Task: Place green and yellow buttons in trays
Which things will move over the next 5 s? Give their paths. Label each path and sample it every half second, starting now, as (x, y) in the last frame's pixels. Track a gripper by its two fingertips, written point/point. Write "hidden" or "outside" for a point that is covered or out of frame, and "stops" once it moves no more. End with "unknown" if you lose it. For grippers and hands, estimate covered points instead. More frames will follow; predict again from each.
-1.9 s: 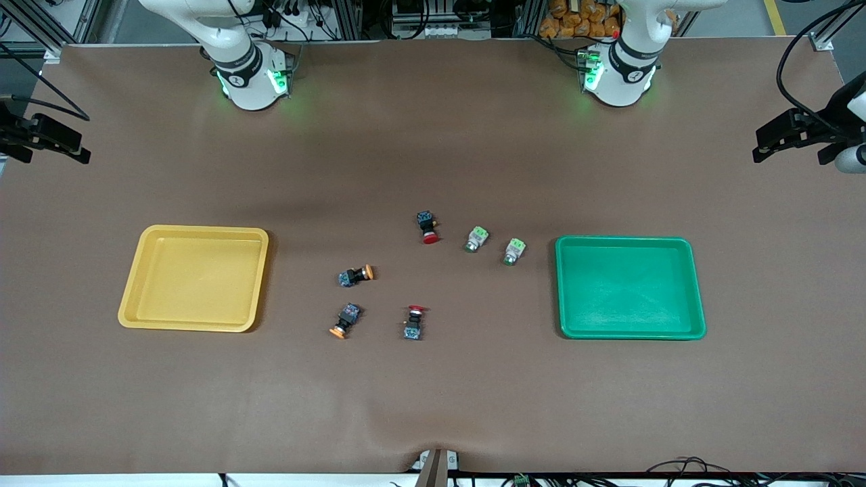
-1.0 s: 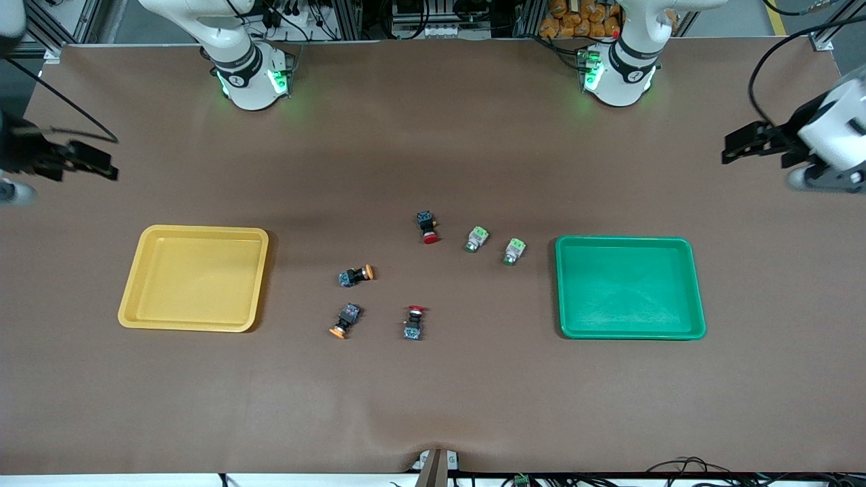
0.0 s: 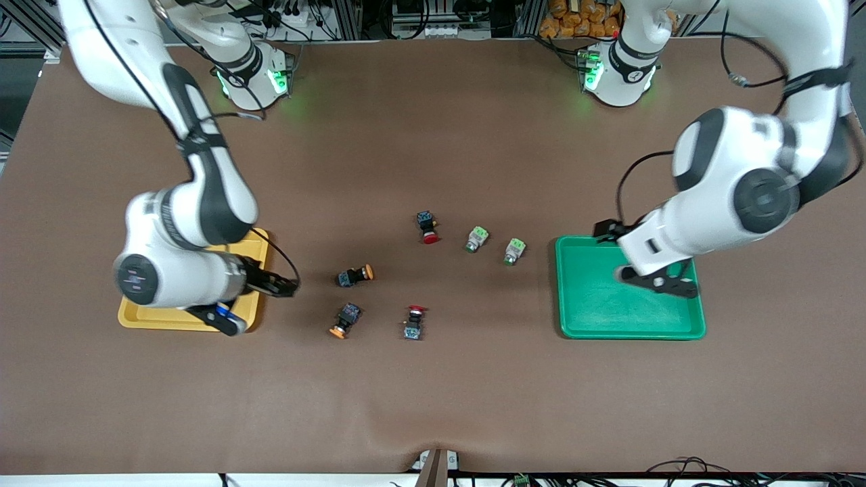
yellow-capped push button: (345, 321) (345, 321) (345, 321) (345, 321) (306, 324) (253, 321) (216, 297) (191, 281) hidden hidden (207, 276)
green and white button: (514, 250) (514, 250) hidden hidden hidden hidden hidden hidden hidden hidden (594, 280)
robot's left gripper: (602, 240)/(646, 251) (536, 261)/(575, 273) (499, 261)/(534, 274) (496, 253)/(529, 265) (501, 250)/(527, 260) (506, 256)/(521, 261) (550, 276)/(566, 279) (578, 284)/(594, 284) (584, 284)/(604, 284) (572, 287)/(609, 288) (539, 275)/(575, 282)
robot's right gripper: (260, 265)/(293, 282) (306, 292)/(335, 313) (320, 308)/(348, 329) (337, 310)/(358, 325) (329, 320)/(342, 329) (247, 312)/(263, 317) (159, 281)/(174, 283) (162, 257)/(190, 260) (237, 256)/(268, 267) (305, 257)/(334, 274) (331, 267)/(356, 290)

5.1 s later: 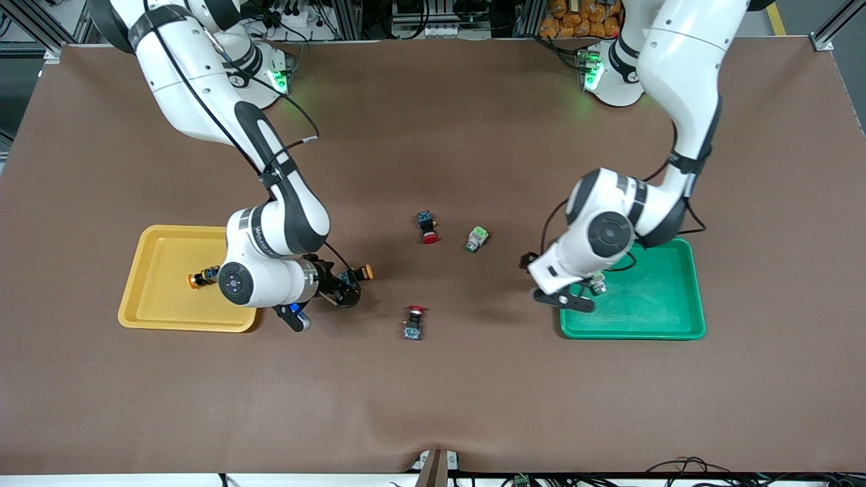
yellow-capped push button: (356, 276) (356, 276) (353, 275) (302, 281) (215, 277) (161, 279) (156, 292) (150, 304) stops
green and white button: (476, 239) (476, 239) hidden hidden hidden hidden hidden (629, 283) (641, 287) (631, 287) (631, 287)
robot's left gripper: (530, 271)/(567, 279) (498, 251)/(533, 263) (472, 230)/(505, 244) (466, 232)/(497, 246) (469, 236)/(487, 245) (472, 243)/(487, 249) (535, 268)/(552, 270) (619, 283)/(636, 281) (631, 287)/(646, 284) (622, 293)/(649, 288) (635, 299)/(671, 293)
robot's right gripper: (333, 266)/(358, 289) (342, 260)/(367, 282) (349, 266)/(362, 278) (308, 274)/(320, 282) (201, 275)/(216, 279) (140, 269)/(155, 270) (104, 279)/(140, 278) (78, 269)/(122, 262) (71, 236)/(119, 227) (70, 199)/(119, 195) (53, 172)/(104, 169)

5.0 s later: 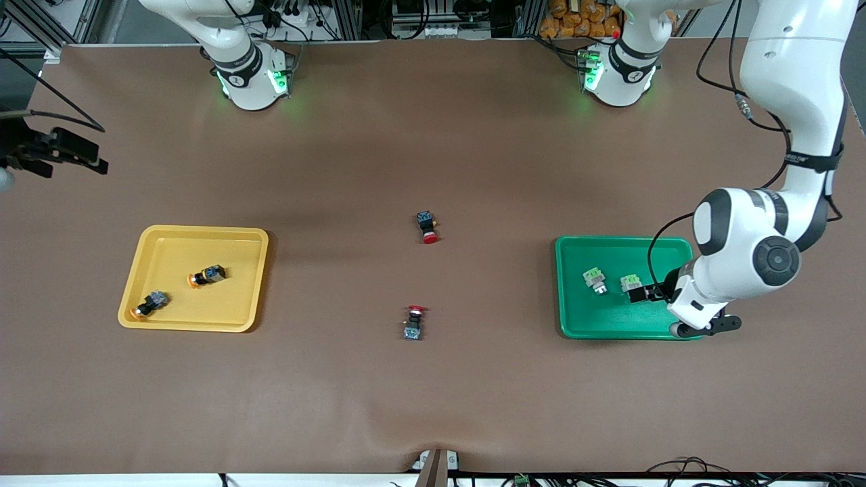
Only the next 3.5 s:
robot's left gripper: (635, 299)/(671, 293) (656, 279)/(698, 273) (674, 246)/(723, 243) (687, 204)/(741, 205) (716, 157)/(774, 160) (725, 138)/(783, 141) (729, 139)/(787, 141) (733, 140)/(792, 141)
robot's right gripper: (53, 172)/(104, 169) (40, 160)/(94, 157) (37, 152)/(91, 152) (35, 155)/(89, 155) (44, 150)/(98, 149) stops

